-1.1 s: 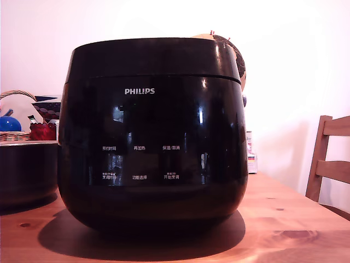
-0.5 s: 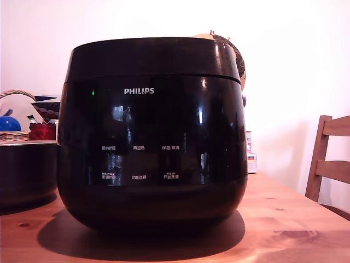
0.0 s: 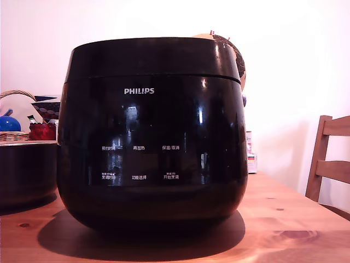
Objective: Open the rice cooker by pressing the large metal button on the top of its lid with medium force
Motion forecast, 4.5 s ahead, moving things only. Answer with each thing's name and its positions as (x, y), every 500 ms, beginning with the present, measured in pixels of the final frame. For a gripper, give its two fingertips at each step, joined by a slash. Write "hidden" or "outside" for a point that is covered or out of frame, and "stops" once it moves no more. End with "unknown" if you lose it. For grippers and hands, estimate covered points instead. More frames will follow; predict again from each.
black rice cooker lid: (154, 59) (154, 59) (154, 59) (154, 59) (154, 59) (154, 56) (154, 52) (156, 37) (162, 34) (166, 36)
black robot gripper: outside outside (148, 9)/(145, 7) (155, 30)/(152, 28) (158, 45)/(154, 43) (151, 39)/(148, 37) (143, 28)/(140, 27) outside outside outside

